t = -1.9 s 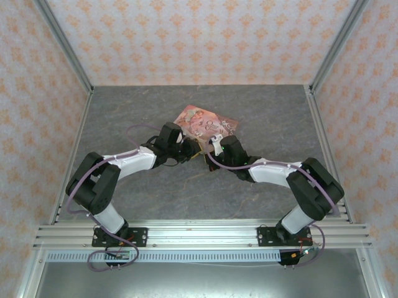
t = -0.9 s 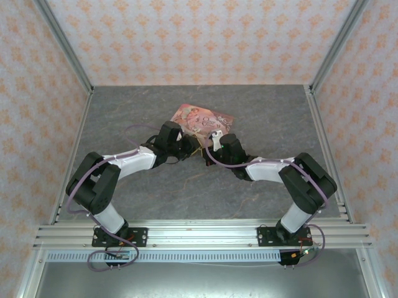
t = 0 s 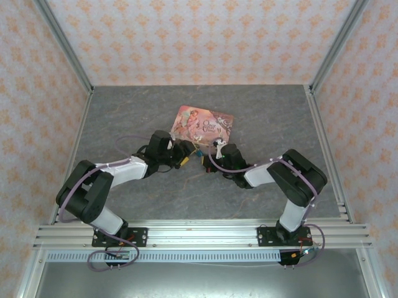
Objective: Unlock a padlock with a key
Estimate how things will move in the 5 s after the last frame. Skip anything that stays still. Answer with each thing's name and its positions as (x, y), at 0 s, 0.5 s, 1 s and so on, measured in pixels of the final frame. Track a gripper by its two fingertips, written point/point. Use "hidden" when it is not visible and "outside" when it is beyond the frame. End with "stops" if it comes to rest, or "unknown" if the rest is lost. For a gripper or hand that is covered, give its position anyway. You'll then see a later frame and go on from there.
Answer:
robot's left gripper: (190, 157)/(197, 149) (196, 156)/(200, 149) (200, 153)/(201, 151) stops
robot's right gripper: (201, 159)/(201, 159) (199, 158)/(199, 158) (198, 158)/(198, 158) (198, 158)/(198, 158) (203, 154)/(210, 154) (210, 163)/(217, 151) (206, 167)/(208, 156) (198, 158)/(200, 152) (198, 157)/(199, 153) stops

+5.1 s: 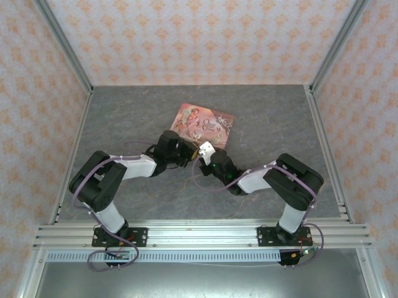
small silver key: hidden (204, 153) (203, 156) (203, 158) (192, 155) (200, 155) (200, 156) (200, 156) stops
robot's left gripper: (199, 150)/(199, 149) (193, 155)/(198, 146) (166, 144)/(176, 132) (170, 129)/(182, 120) (174, 133)/(183, 127) (175, 145)/(183, 139) (175, 148)/(184, 141) stops
robot's right gripper: (199, 154)/(199, 154) (201, 156)/(201, 156) (201, 159)/(201, 159) (204, 158)/(207, 158) (214, 145)/(221, 146) (217, 135)/(226, 136) (207, 151)/(215, 147) (199, 150)/(207, 147) (199, 150)/(204, 147) (201, 151)/(204, 149) (203, 152)/(204, 151)

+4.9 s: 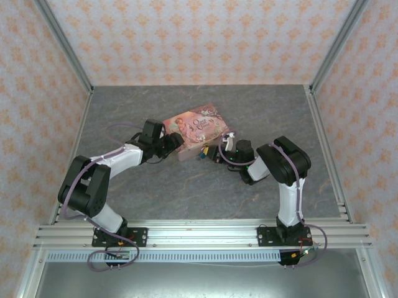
pink illustrated box: (196, 131) (196, 131) (195, 130) (195, 130) (194, 130) (193, 129) (191, 129) (189, 129) (186, 131) stops
small teal padlock: (203, 154) (203, 154) (206, 151) (207, 150) (207, 148) (208, 147) (208, 146) (212, 139) (216, 145) (216, 168) (216, 179)
small silver key: (199, 159) (200, 159) (202, 156) (203, 155) (204, 154) (205, 153) (205, 151) (209, 144) (215, 151) (215, 174) (214, 185)
robot's left gripper: (175, 148)/(184, 142) (175, 148)/(184, 142) (175, 149)/(184, 142) (175, 149)/(184, 142) (175, 149)/(185, 142) (175, 150)/(184, 143) (174, 150)/(183, 143) (172, 151)/(181, 143) (162, 155)/(176, 144) (150, 145)/(167, 135) (149, 147)/(166, 137)
robot's right gripper: (203, 151)/(204, 151) (205, 151)/(205, 151) (208, 148)/(208, 148) (209, 145)/(209, 145) (209, 145)/(209, 145) (210, 143)/(210, 143) (210, 142)/(210, 142) (215, 134)/(215, 134) (219, 139)/(219, 139) (217, 171)/(217, 171) (214, 172)/(218, 171)

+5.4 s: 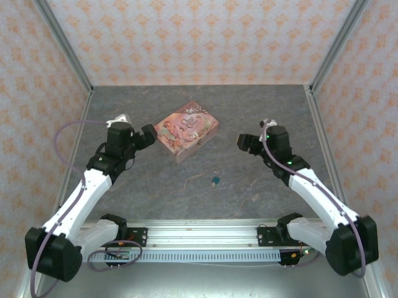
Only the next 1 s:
robot's left gripper: (131, 137)/(152, 129) (105, 148)/(128, 141) (114, 143)/(136, 140)
robot's right gripper: (239, 140)/(255, 137) (267, 141)/(289, 142) (265, 140)/(286, 140)

